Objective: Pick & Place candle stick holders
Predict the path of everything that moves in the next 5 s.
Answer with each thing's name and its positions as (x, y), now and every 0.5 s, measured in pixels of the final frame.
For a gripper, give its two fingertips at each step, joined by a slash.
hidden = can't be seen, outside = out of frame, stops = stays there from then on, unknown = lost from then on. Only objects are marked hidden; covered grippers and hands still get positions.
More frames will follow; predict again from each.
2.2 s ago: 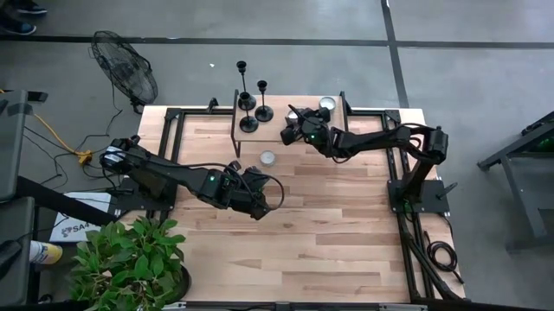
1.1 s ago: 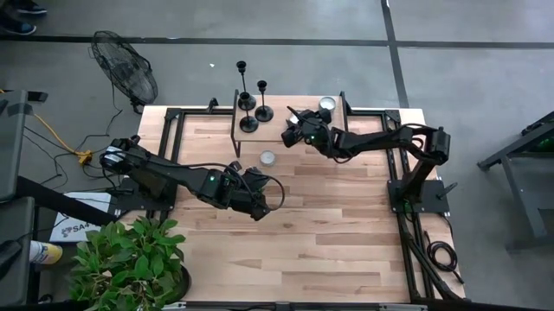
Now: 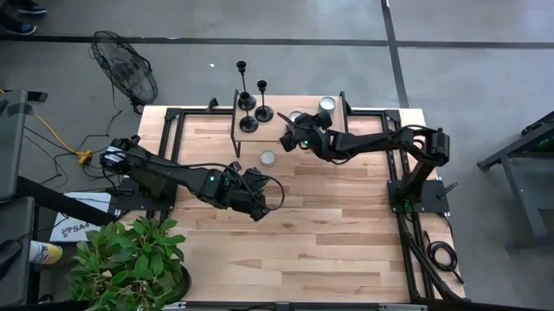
robot's left gripper: (258, 183)/(263, 189) (258, 183)/(262, 190) (258, 184)/(262, 190) (258, 185)/(263, 191) (259, 187)/(263, 193) (261, 188)/(266, 193) (266, 190)/(271, 194) (260, 183)/(264, 188) (263, 173)/(266, 178) (264, 168)/(265, 174) (264, 166)/(264, 172)
robot's right gripper: (286, 126)/(303, 116) (290, 123)/(307, 113) (302, 113)/(321, 104) (318, 138)/(333, 128) (314, 183)/(324, 170) (313, 196)/(321, 182) (314, 202)/(320, 186) (316, 204)/(322, 187) (315, 191)/(324, 177) (316, 184)/(327, 171) (316, 184)/(327, 171)

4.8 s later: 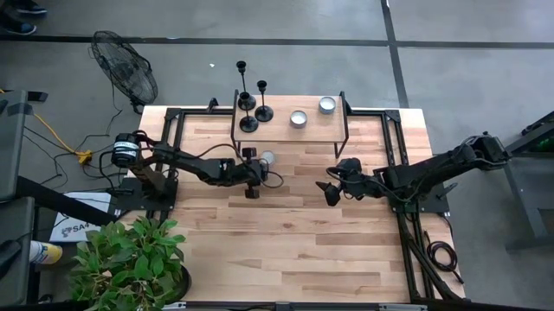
silver tealight holder: (267, 159) (267, 159) (266, 159) (265, 159) (270, 165) (277, 173) (285, 181) (285, 182) stops
robot's left gripper: (264, 167)/(264, 173) (262, 161)/(263, 167) (263, 162)/(263, 168) (263, 162)/(263, 168) (263, 164)/(263, 167) (266, 171)/(266, 172) (281, 190)/(281, 190) (282, 188)/(282, 188) (281, 191)/(281, 191) stops
robot's right gripper: (316, 183)/(327, 171) (316, 183)/(327, 170) (316, 183)/(327, 171) (316, 183)/(328, 170) (316, 183)/(328, 170) (316, 183)/(327, 171) (313, 187)/(322, 178) (311, 177)/(326, 168) (294, 182)/(309, 173) (287, 183)/(302, 175) (286, 183)/(299, 176)

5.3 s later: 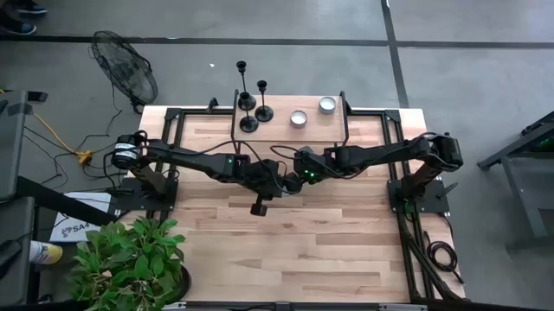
robot's left gripper: (281, 196)/(281, 196) (281, 196)/(281, 196) (280, 197)/(280, 197) (285, 201)/(285, 201) (286, 199)/(286, 199) (288, 198)/(288, 198) (291, 197)/(291, 197) (292, 197)/(292, 197) (294, 195)/(294, 195) stops
robot's right gripper: (285, 183)/(298, 176) (287, 184)/(298, 174) (300, 191)/(307, 173) (299, 198)/(303, 180) (295, 205)/(296, 186) (292, 202)/(294, 181) (288, 200)/(291, 178) (290, 200)/(292, 179) (290, 197)/(292, 175) stops

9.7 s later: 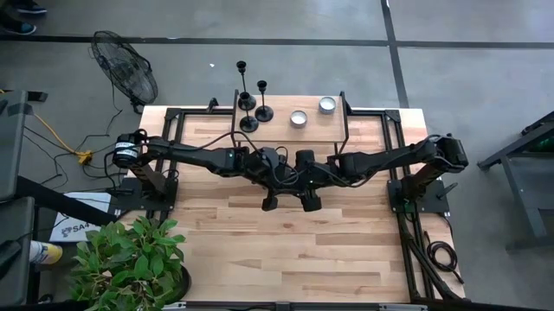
robot's left gripper: (294, 194)/(294, 195) (294, 194)/(294, 194) (294, 194)/(294, 194) (294, 193)/(294, 195) (294, 191)/(293, 197) (286, 175)/(286, 184) (281, 172)/(282, 180) (284, 170)/(285, 178) stops
robot's right gripper: (293, 194)/(290, 172) (292, 193)/(290, 174) (292, 193)/(290, 175) (292, 193)/(290, 175) (294, 193)/(293, 175) (297, 187)/(299, 169) (310, 160)/(318, 143) (318, 129)/(334, 120) (320, 122)/(336, 116) stops

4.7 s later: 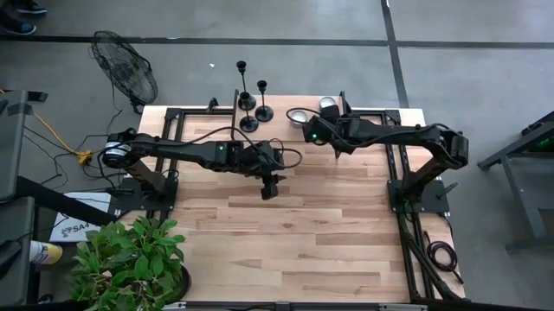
robot's left gripper: (284, 170)/(285, 178) (284, 169)/(286, 177) (284, 169)/(286, 177) (284, 169)/(285, 177) (283, 169)/(285, 177) (283, 169)/(285, 177) (283, 169)/(285, 177) (283, 169)/(285, 177) (282, 160)/(284, 168) (259, 144)/(260, 153) (246, 155)/(246, 164)
robot's right gripper: (317, 121)/(334, 117) (317, 122)/(334, 117) (317, 124)/(333, 118) (315, 128)/(332, 122) (314, 128)/(330, 122) (314, 130)/(330, 122) (315, 129)/(334, 119) (324, 119)/(344, 109) (338, 122)/(355, 108) (350, 137)/(363, 119) (351, 146)/(357, 131)

